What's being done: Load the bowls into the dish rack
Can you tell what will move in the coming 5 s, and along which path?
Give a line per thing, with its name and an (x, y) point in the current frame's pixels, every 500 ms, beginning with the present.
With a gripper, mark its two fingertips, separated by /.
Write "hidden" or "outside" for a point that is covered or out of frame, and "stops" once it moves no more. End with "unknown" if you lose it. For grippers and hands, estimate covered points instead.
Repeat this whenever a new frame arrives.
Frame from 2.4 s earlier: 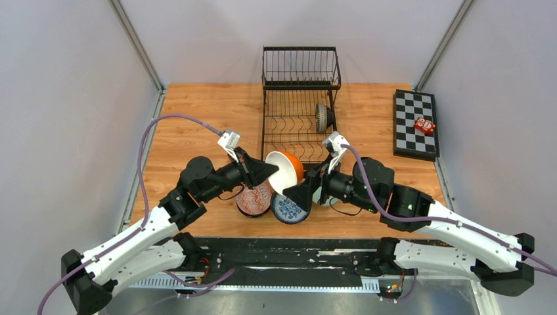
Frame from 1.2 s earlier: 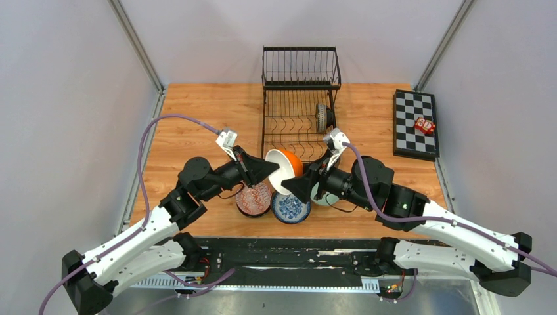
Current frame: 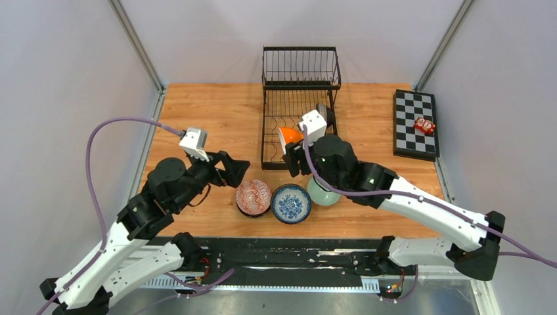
robot's left gripper: (224, 154)/(249, 160) (205, 167)/(231, 174) (203, 174)/(229, 182) (206, 175)/(232, 183) stops
robot's right gripper: (285, 155)/(302, 145) (291, 142)/(309, 135) (291, 135)/(308, 128) (294, 126)/(309, 120) (297, 125)/(312, 119) (296, 122)/(311, 118) (296, 122)/(311, 118) (296, 124)/(314, 120) (297, 123)/(316, 120) (301, 119)/(314, 117) (300, 118)/(311, 116)

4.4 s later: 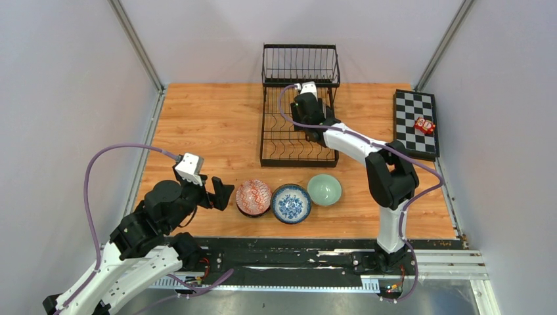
robot's left gripper: (208, 176)/(234, 185) (208, 176)/(234, 185) (208, 176)/(234, 185) (208, 176)/(233, 185) (207, 176)/(233, 184) (207, 176)/(233, 183) (212, 176)/(237, 183) (219, 178)/(244, 185) (223, 178)/(248, 185) (227, 178)/(251, 186) (230, 176)/(254, 185)
robot's right gripper: (300, 120)/(315, 118) (300, 118)/(311, 116) (303, 126)/(311, 125) (298, 128)/(311, 125) (300, 126)/(315, 122) (320, 154)/(338, 150) (329, 181)/(350, 178) (329, 193)/(346, 191) (330, 191)/(342, 191) (334, 189)/(335, 189) (345, 190)/(346, 190)

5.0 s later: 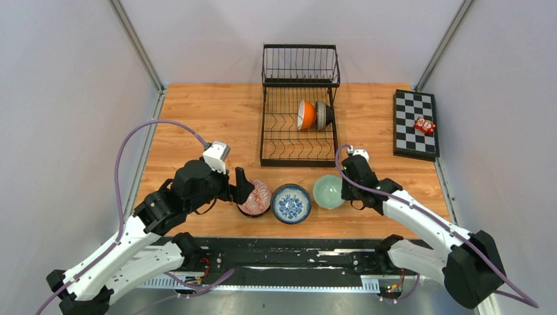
pale green bowl: (330, 191) (326, 173) (299, 164) (285, 165) (280, 167) (280, 167) (280, 171) (281, 173) (284, 176) stops
robot's left gripper: (230, 177)/(254, 185) (240, 166)/(263, 175) (251, 162)/(273, 171) (258, 164)/(279, 170) (264, 163)/(276, 166) (272, 163)/(273, 163) (272, 166)/(272, 166) (274, 167)/(275, 168) (279, 169)/(280, 169) stops
robot's right gripper: (344, 190)/(345, 190) (347, 166)/(348, 166) (317, 154)/(319, 154) (304, 154)/(305, 154) (297, 155)/(298, 155) (296, 154)/(297, 154) (290, 158)/(303, 153) (293, 175)/(318, 162) (292, 186)/(313, 169) (289, 188)/(307, 170) (287, 189)/(304, 170)

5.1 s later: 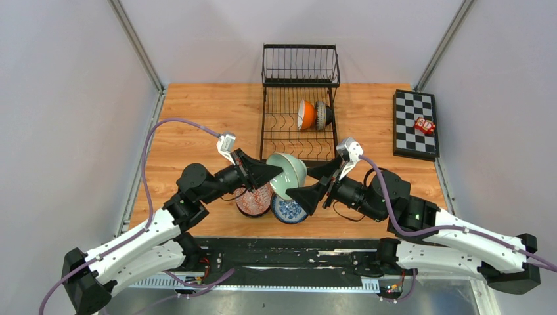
pale green bowl: (286, 176) (286, 174) (285, 174) (284, 173) (284, 162) (282, 141) (283, 129) (283, 122) hidden hidden hidden
robot's left gripper: (282, 167)/(282, 168) (282, 166)/(282, 166) (282, 165)/(282, 165) (274, 161)/(281, 168) (255, 158)/(269, 163) (221, 157)/(242, 163) (211, 168)/(232, 176) (210, 176)/(233, 185) stops
robot's right gripper: (287, 189)/(303, 170) (287, 184)/(300, 170) (286, 182)/(300, 168) (284, 183)/(299, 169) (280, 172)/(298, 158) (274, 151)/(294, 140) (274, 137)/(294, 129) (276, 126)/(294, 121) (276, 121)/(294, 117) stops

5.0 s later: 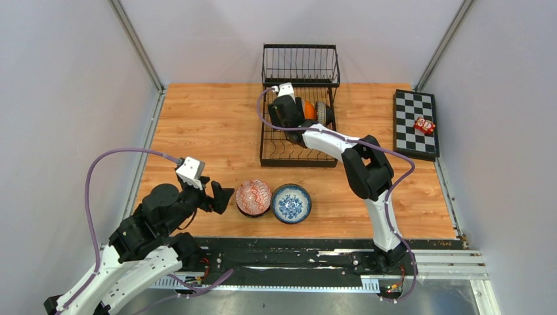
robot's left gripper: (210, 178)/(234, 188) (210, 178)/(234, 188) (210, 178)/(234, 188) (210, 178)/(234, 187) (213, 177)/(236, 187) (227, 182)/(248, 190) (245, 186)/(260, 192) (261, 196)/(270, 200) (263, 198)/(272, 202) stops
robot's right gripper: (278, 119)/(295, 115) (278, 119)/(295, 115) (278, 118)/(297, 114) (279, 117)/(299, 113) (284, 133)/(303, 128) (299, 168)/(314, 161) (300, 191)/(312, 183) (304, 196)/(316, 188) stops

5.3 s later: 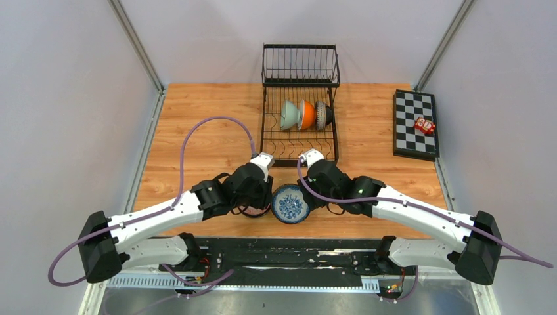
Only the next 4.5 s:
robot's left gripper: (265, 195)/(273, 198) (266, 196)/(272, 199) (267, 196)/(273, 198) (269, 194)/(274, 196) (270, 197)/(274, 198) (269, 198)/(274, 200) (261, 197)/(271, 201) (265, 197)/(274, 201) (273, 203)/(280, 206) (276, 207)/(282, 209)
robot's right gripper: (305, 199)/(317, 191) (304, 200)/(316, 192) (304, 202)/(316, 194) (303, 205)/(315, 197) (306, 198)/(309, 196) (306, 196)/(309, 194) (307, 197)/(309, 196) (307, 201)/(309, 199) stops

